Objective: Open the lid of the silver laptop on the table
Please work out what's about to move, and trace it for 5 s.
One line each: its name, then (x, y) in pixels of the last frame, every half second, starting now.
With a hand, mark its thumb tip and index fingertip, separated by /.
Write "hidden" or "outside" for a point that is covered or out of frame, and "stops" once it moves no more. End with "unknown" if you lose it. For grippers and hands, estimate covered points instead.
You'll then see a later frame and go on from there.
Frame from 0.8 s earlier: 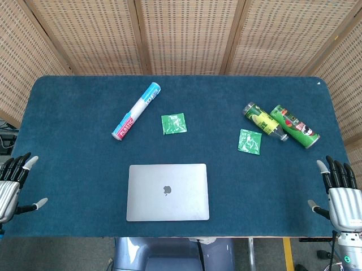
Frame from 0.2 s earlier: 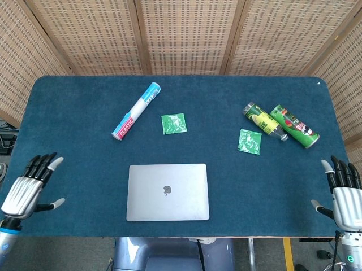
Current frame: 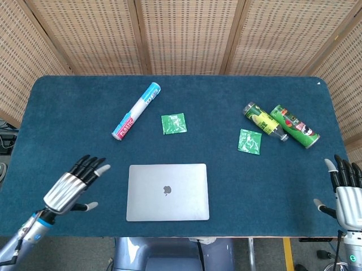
silver laptop: (168, 193) (168, 193) (168, 193) (168, 193) (168, 193) (168, 193) (168, 192) (169, 189) (169, 180) (169, 175) (170, 174)
left robot hand: (97, 204)/(110, 166) (148, 221)/(175, 193) (161, 226)/(187, 204) (164, 226)/(188, 204) (166, 223)/(188, 202) (168, 222)/(190, 200) (168, 221)/(190, 200) (169, 218)/(190, 200) (170, 206)/(190, 189) (171, 191)/(190, 173) (172, 185)/(191, 166)
right robot hand: (315, 199)/(325, 159) (315, 201)/(326, 160) (315, 201)/(327, 160) (315, 201)/(327, 160) (315, 200)/(327, 160) (315, 200)/(327, 160) (315, 200)/(328, 160) (316, 200)/(328, 160) (314, 201)/(326, 160) (294, 198)/(292, 169) (255, 198)/(243, 182)

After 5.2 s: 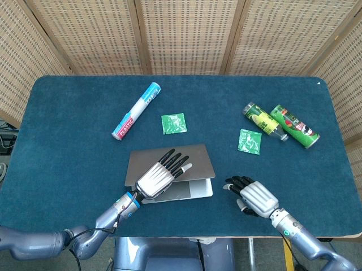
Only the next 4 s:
silver laptop: (170, 174) (170, 174) (170, 174) (170, 174) (170, 171) (170, 162) (169, 158) stops
left robot hand: (172, 183)/(192, 164) (172, 183)/(192, 165) (172, 181)/(191, 162) (166, 171)/(185, 151) (151, 145)/(166, 123) (141, 131)/(155, 109) (133, 124)/(144, 101) (116, 128)/(126, 99) (75, 147)/(67, 102)
right robot hand: (238, 200)/(223, 187) (220, 202)/(210, 192) (212, 203)/(203, 193) (210, 203)/(200, 193) (208, 203)/(199, 193) (208, 203)/(199, 194) (208, 202)/(199, 192) (215, 193)/(205, 183) (251, 172)/(242, 158)

